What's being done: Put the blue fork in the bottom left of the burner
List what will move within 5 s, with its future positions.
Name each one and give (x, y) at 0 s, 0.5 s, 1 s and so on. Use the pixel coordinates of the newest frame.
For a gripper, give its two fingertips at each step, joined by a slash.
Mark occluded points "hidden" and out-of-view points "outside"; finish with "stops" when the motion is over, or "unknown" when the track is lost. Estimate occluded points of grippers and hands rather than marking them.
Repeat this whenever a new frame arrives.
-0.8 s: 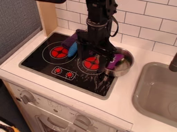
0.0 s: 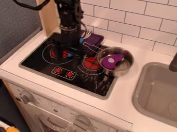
blue-handled fork: (79, 44) (79, 43) (79, 42) (79, 42) (79, 42) (80, 45) (57, 45) (32, 47) (31, 52) (34, 52) (27, 56)
purple toy eggplant: (112, 61) (112, 61) (112, 61) (112, 61) (112, 61) (112, 61) (114, 62) (115, 64) (118, 64) stops
black robot gripper: (58, 60)/(76, 67) (56, 58)/(74, 63) (54, 56)/(72, 58) (56, 53)/(73, 55) (63, 49)/(77, 52) (68, 50)/(79, 53) (44, 53)/(54, 57) (16, 59)/(28, 62) (15, 62)/(25, 66) (18, 62)/(28, 66) (11, 66)/(22, 70)

